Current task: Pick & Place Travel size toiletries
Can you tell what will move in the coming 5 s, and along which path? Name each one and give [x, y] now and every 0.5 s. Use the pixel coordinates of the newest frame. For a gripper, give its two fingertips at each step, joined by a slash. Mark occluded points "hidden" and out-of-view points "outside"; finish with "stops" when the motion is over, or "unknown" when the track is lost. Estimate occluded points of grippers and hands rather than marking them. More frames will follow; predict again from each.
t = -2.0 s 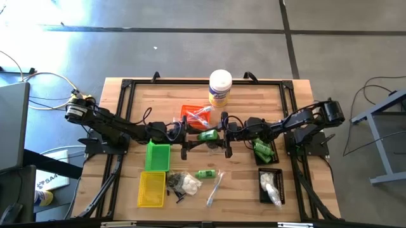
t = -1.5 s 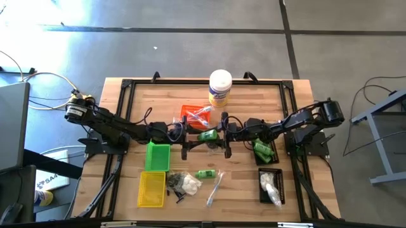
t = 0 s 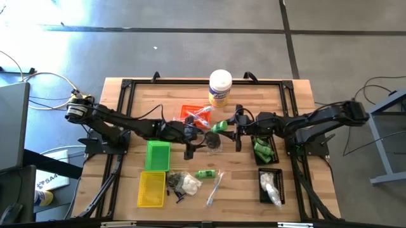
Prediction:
small green bottle: [219, 127] [221, 127] [231, 126] [247, 131] [256, 139] [258, 142] stops
robot's left gripper: [207, 134]/[207, 145] [200, 138]/[200, 149] [183, 136]/[182, 147] [179, 135]/[178, 146] stops
robot's right gripper: [217, 131]/[218, 124] [219, 130]/[219, 124] [227, 128]/[228, 122] [244, 133]/[246, 130] [258, 146]/[261, 143] [259, 151]/[262, 147] [258, 154]/[263, 147] [258, 154]/[262, 148] [255, 152]/[260, 146] [256, 150]/[260, 144] [256, 148]/[260, 142]

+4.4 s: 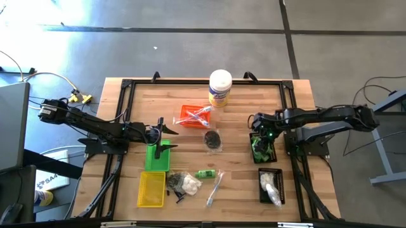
robot's right gripper: [255, 151]/[260, 145] [257, 148]/[260, 143] [242, 136]/[242, 128] [234, 129]/[234, 120] [223, 137]/[224, 129] [216, 146]/[216, 137] [218, 154]/[216, 144] [215, 145]/[215, 135] [220, 168]/[218, 157] [217, 179]/[214, 168] [210, 183]/[208, 173]

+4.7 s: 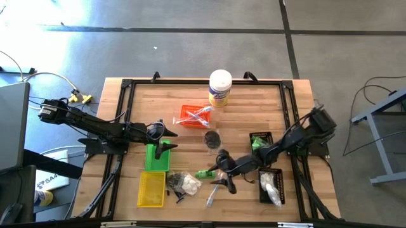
small green bottle: [205, 174] [205, 174] [205, 174] [205, 174] [205, 174] [206, 174] [206, 172] [207, 167] [221, 155] [244, 139] [258, 133]
robot's right gripper: [211, 182]/[209, 172] [208, 178]/[208, 169] [211, 179]/[210, 169] [208, 178]/[207, 167] [210, 178]/[209, 168] [210, 177]/[209, 169] [210, 177]/[209, 170] [210, 175]/[209, 168] [222, 161]/[221, 154] [248, 145]/[251, 140] [260, 135]/[266, 131]

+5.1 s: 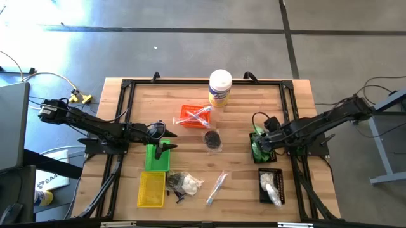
small green bottle: [261, 132] [263, 136] [264, 138] [264, 140] stops
robot's right gripper: [262, 136]/[268, 133] [265, 142]/[271, 140] [266, 145]/[272, 142] [265, 145]/[272, 141] [264, 144]/[268, 141] [249, 141]/[251, 136] [229, 127]/[231, 120] [222, 111]/[224, 105] [222, 104]/[225, 98] [221, 108]/[224, 102] [220, 113]/[221, 106]

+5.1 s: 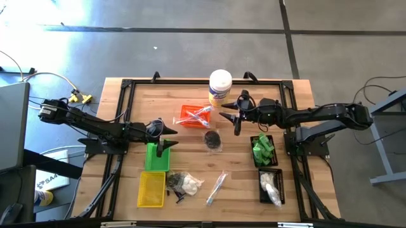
robot's right gripper: [220, 113]/[221, 106] [214, 118]/[216, 112] [215, 122]/[216, 116] [215, 125]/[218, 119] [214, 134]/[219, 125] [214, 138]/[220, 131] [215, 136]/[220, 130] [215, 137]/[220, 132] [214, 137]/[219, 132] [215, 136]/[218, 132] [217, 133]/[217, 133]

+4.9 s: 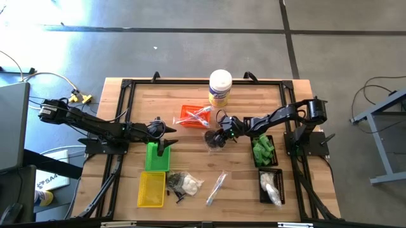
round black item in clear wrapper: [213, 140] [211, 142] [211, 144] [211, 146] [211, 145] [209, 145] [205, 145] [200, 142] [197, 138] stops
robot's left gripper: [177, 132]/[178, 141] [177, 132]/[178, 141] [177, 131]/[179, 141] [177, 131]/[178, 141] [177, 131]/[178, 141] [177, 132]/[179, 141] [177, 132]/[179, 140] [177, 132]/[179, 140] [179, 129]/[180, 138] [182, 129]/[184, 138] [189, 132]/[190, 141]
robot's right gripper: [216, 134]/[217, 133] [216, 134]/[216, 134] [214, 136]/[214, 136] [214, 139]/[214, 139] [214, 139]/[214, 139] [212, 139]/[212, 139] [209, 140]/[209, 140] [206, 136]/[206, 136] [204, 134]/[204, 134] stops

